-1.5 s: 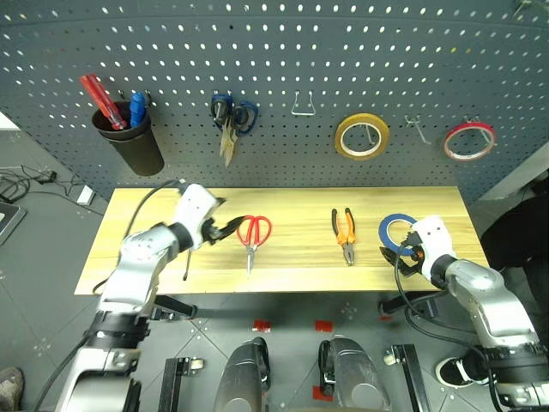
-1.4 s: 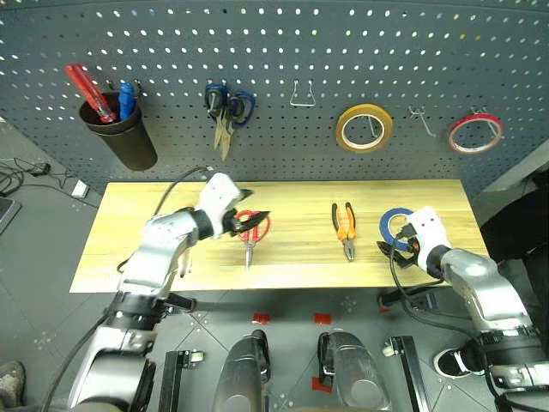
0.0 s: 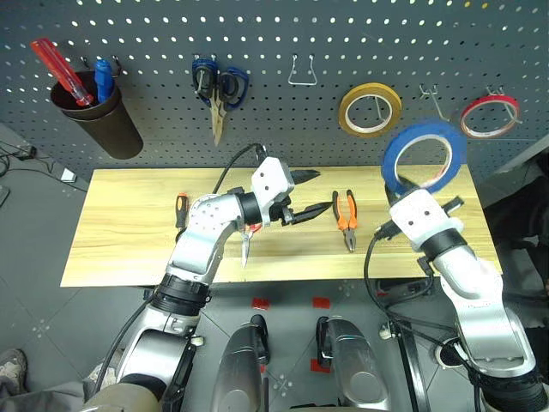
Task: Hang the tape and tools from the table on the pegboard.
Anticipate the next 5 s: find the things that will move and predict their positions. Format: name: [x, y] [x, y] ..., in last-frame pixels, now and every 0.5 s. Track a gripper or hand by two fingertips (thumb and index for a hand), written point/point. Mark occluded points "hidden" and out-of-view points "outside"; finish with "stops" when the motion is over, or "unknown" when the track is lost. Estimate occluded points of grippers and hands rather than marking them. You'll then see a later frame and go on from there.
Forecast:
blue tape roll: [423, 160] [428, 126] [426, 115] [424, 119] [427, 117] [429, 116] [429, 116] [423, 112] [430, 115] stops
orange and black pliers: [346, 220] [346, 219] [344, 219] [345, 219] [344, 218] [345, 218] [339, 199] [296, 107] [276, 17] [290, 31] [304, 45]
left gripper: [321, 173]/[333, 203] [303, 173]/[315, 202] [271, 190]/[281, 215] [257, 191]/[267, 216] [257, 193]/[268, 218] [256, 196]/[267, 221] [248, 194]/[262, 218] [226, 170]/[250, 190] [256, 144]/[278, 168] [255, 138]/[279, 160] [255, 132]/[280, 153]
right gripper: [388, 185]/[399, 178] [368, 188]/[384, 179] [340, 219]/[360, 210] [321, 216]/[345, 209] [326, 216]/[349, 212] [336, 225]/[351, 221] [334, 210]/[343, 207] [291, 134]/[302, 130] [274, 41]/[285, 38] [288, 58]/[299, 54] [302, 74]/[312, 70]

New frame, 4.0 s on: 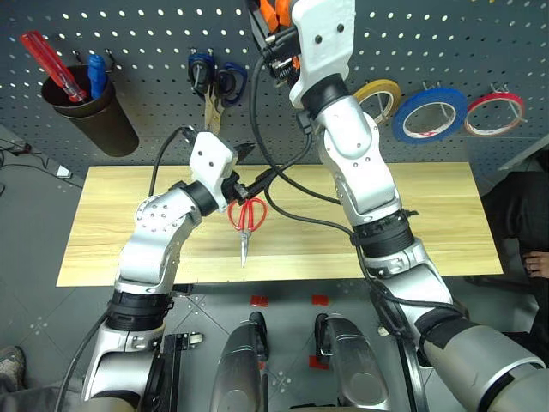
blue tape roll: [430, 115] [431, 115] [432, 115] [432, 117] [434, 118] [436, 120] [434, 122] [434, 121] [434, 121] [438, 122] [440, 123]
orange and black pliers: [276, 17] [290, 31] [304, 45] [309, 47] [315, 52] [321, 56] [321, 59] [320, 59] [319, 59] [322, 59] [324, 59]
red-handled scissors: [247, 225] [247, 224] [248, 224] [249, 223] [251, 222] [254, 222] [252, 222] [256, 211] [259, 200] [247, 238] [256, 245]
orange and black screwdriver: [178, 226] [178, 225] [179, 224] [181, 222] [184, 220] [187, 219] stops
left gripper: [256, 144]/[278, 168] [255, 138]/[279, 160] [255, 132]/[280, 153] [247, 169]/[273, 183] [235, 213]/[264, 221] [237, 239]/[262, 242] [243, 236]/[249, 238] [243, 226]/[249, 228] [244, 215]/[249, 218] [234, 247]/[239, 251] [237, 250]/[240, 254]
right gripper: [274, 41]/[285, 38] [288, 58]/[299, 54] [302, 74]/[312, 70] [298, 129]/[313, 117] [292, 198]/[313, 176] [288, 237]/[314, 210] [294, 221]/[321, 199] [295, 216]/[322, 195] [297, 212]/[324, 191] [293, 215]/[320, 195] [287, 218]/[314, 197]
human hand: [534, 252]/[524, 256] [535, 253]/[525, 257] [536, 254]/[526, 257] [536, 257]/[526, 260] [537, 259]/[526, 262] [538, 262]/[528, 265] stops

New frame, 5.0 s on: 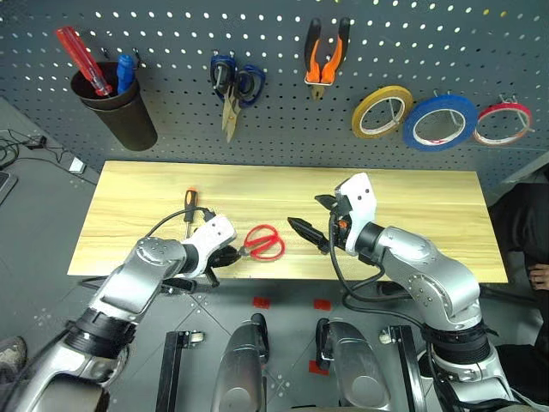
blue tape roll: [440, 123] [439, 123] [439, 123] [437, 121] [438, 123] [437, 122] [430, 120] [427, 121] [424, 122] stops
orange and black pliers: [324, 59] [324, 59] [324, 59] [319, 59] [322, 59] [322, 59] [314, 60] [313, 61] [311, 64] stops
red-handled scissors: [256, 245] [250, 228] [245, 210] [240, 203] [243, 203] [242, 203] [225, 189] [208, 172] [214, 147] [219, 123] [225, 109]
left gripper: [237, 250]/[240, 254] [228, 232]/[241, 240] [219, 213]/[241, 227] [215, 207]/[240, 222] [219, 210]/[236, 222] [226, 214]/[232, 219] [207, 207]/[214, 211] [185, 196]/[194, 200] [181, 203]/[198, 208] [177, 210]/[202, 215] [161, 216]/[193, 221]
right gripper: [287, 218]/[314, 197] [282, 217]/[309, 195] [277, 216]/[305, 193] [275, 219]/[302, 194] [273, 220]/[300, 195] [275, 216]/[302, 193] [278, 219]/[304, 184] [283, 211]/[310, 169] [283, 204]/[312, 165] [282, 197]/[314, 161] [270, 204]/[299, 172]
human hand: [539, 264]/[528, 268] [538, 264]/[528, 267] [538, 264]/[528, 267] [536, 261]/[526, 265] [538, 263]/[527, 267] [537, 263]/[527, 266] [533, 259]/[522, 262] stops

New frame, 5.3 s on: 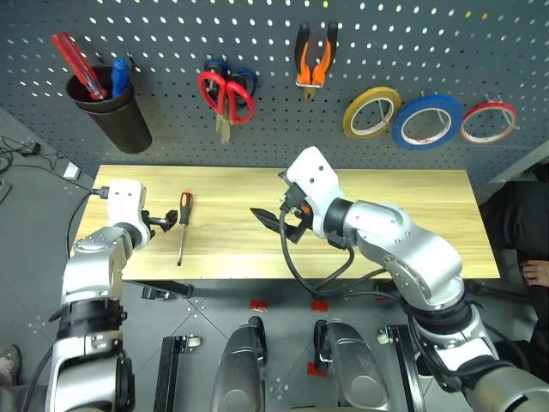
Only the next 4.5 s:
blue tape roll: [427, 122] [437, 109] [436, 108] [424, 118] [413, 128] [407, 135] [403, 138] [398, 144] [393, 151] [387, 154]
orange and black pliers: [314, 62] [311, 41] [310, 40] [307, 57] [304, 72] [300, 85] [297, 88] [297, 97] [296, 106] [294, 112]
red-handled scissors: [226, 104] [209, 91] [208, 92] [212, 104] [217, 115] [216, 124] [216, 128] [219, 134] [222, 139] [225, 144]
orange and black screwdriver: [184, 223] [178, 216] [174, 214] [145, 134] [105, 44] [72, 20] [81, 53] [89, 80] [97, 107] [102, 124]
left gripper: [142, 209]/[175, 211] [164, 211]/[191, 214] [175, 209]/[181, 211] [144, 136]/[154, 140] [97, 47]/[115, 52] [67, 7]/[83, 8] [76, 47]/[93, 49] [96, 97]/[124, 98] [115, 146]/[155, 147] [124, 181]/[172, 182]
right gripper: [250, 209]/[279, 174] [246, 202]/[275, 169] [262, 216]/[287, 181] [266, 205]/[288, 164] [266, 184]/[289, 141] [259, 135]/[294, 102] [252, 143]/[286, 111] [275, 170]/[307, 141] [298, 197]/[328, 171] [324, 214]/[353, 197]
human hand: [533, 261]/[522, 264] [534, 251]/[524, 253] [534, 248]/[523, 251] [527, 254]/[516, 257] [520, 259]/[510, 263] [517, 263]/[507, 267] [515, 264]/[505, 267] [514, 271]/[504, 275] [514, 277]/[503, 282] [513, 284]/[503, 288]

